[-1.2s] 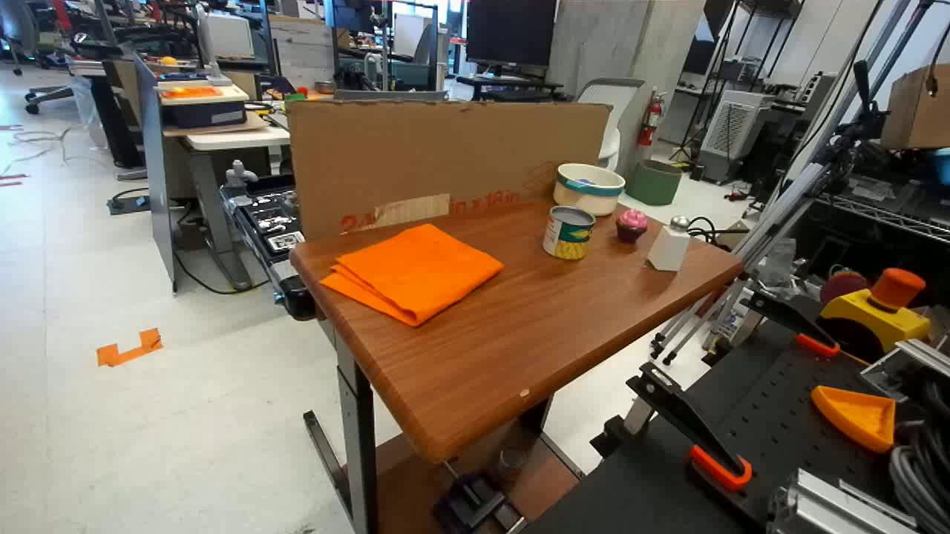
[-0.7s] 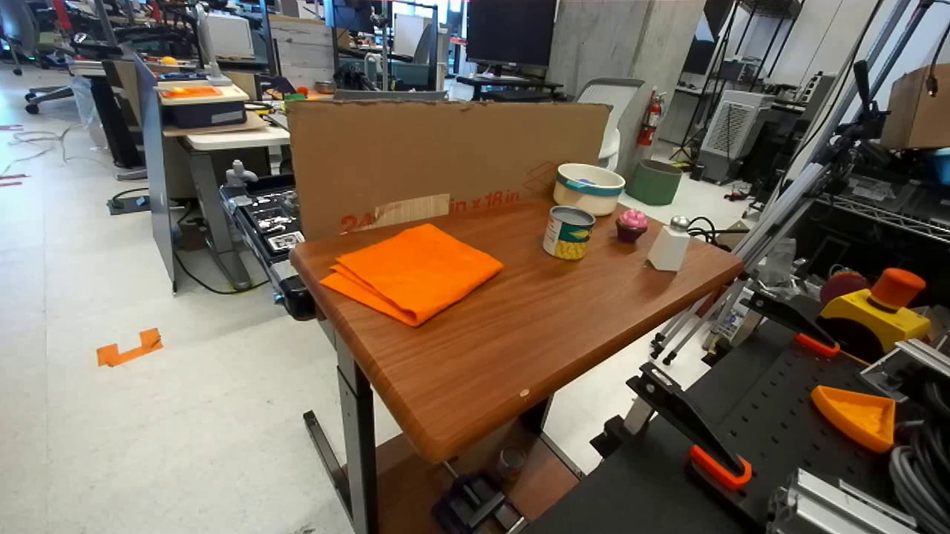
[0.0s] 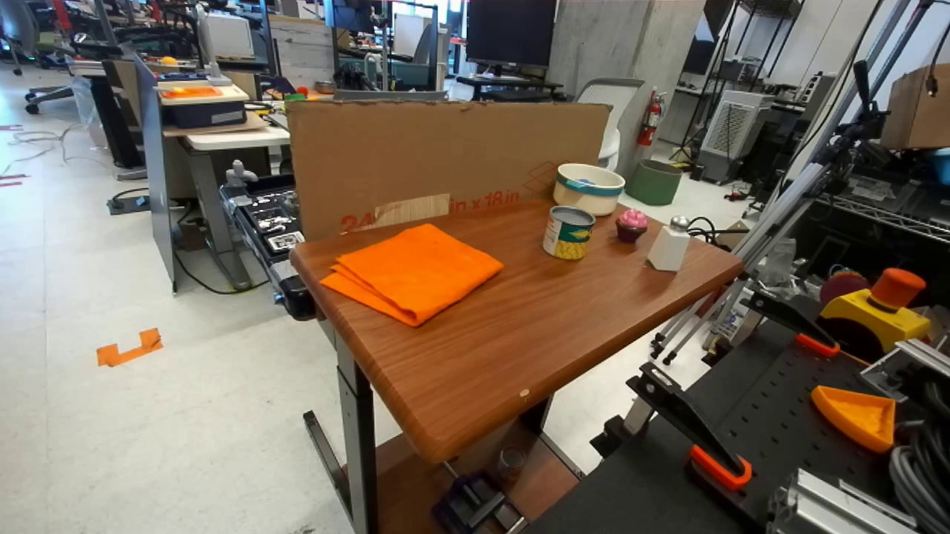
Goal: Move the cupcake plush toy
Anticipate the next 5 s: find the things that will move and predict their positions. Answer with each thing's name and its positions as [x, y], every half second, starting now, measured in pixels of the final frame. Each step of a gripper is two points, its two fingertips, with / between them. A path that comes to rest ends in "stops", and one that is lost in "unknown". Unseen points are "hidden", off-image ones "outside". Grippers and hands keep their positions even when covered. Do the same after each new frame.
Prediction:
pink cupcake plush toy: [632, 225] [632, 225] [632, 225] [632, 225] [632, 225] [632, 225] [636, 225] [637, 223] [646, 213] [694, 186] [704, 206]
gripper: outside [855, 6]/outside [769, 56]/[712, 48] [697, 115]/[646, 112] [681, 175]/[634, 180] [668, 205]/[623, 214] [657, 223]/[619, 234] [651, 231]/[627, 239] [659, 220]/[635, 229] [707, 195]/[681, 200] [713, 206]/[686, 210]

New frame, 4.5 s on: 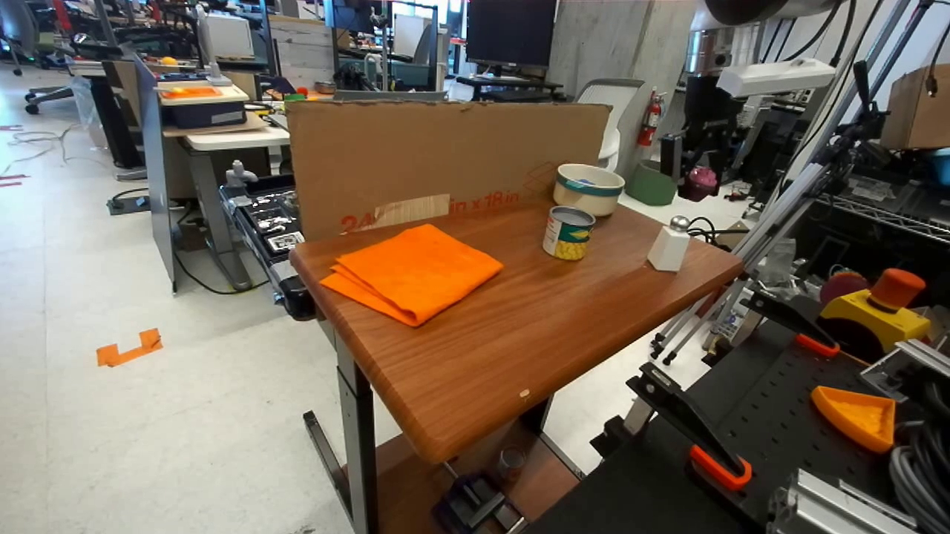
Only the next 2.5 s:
pink cupcake plush toy: [698, 184] [705, 208] [711, 228] [715, 235] stops
gripper: [710, 194]/[684, 200] [713, 208]/[686, 211] [731, 242]/[702, 250] [734, 240]/[702, 250] [742, 211]/[693, 227] [758, 161]/[709, 170]

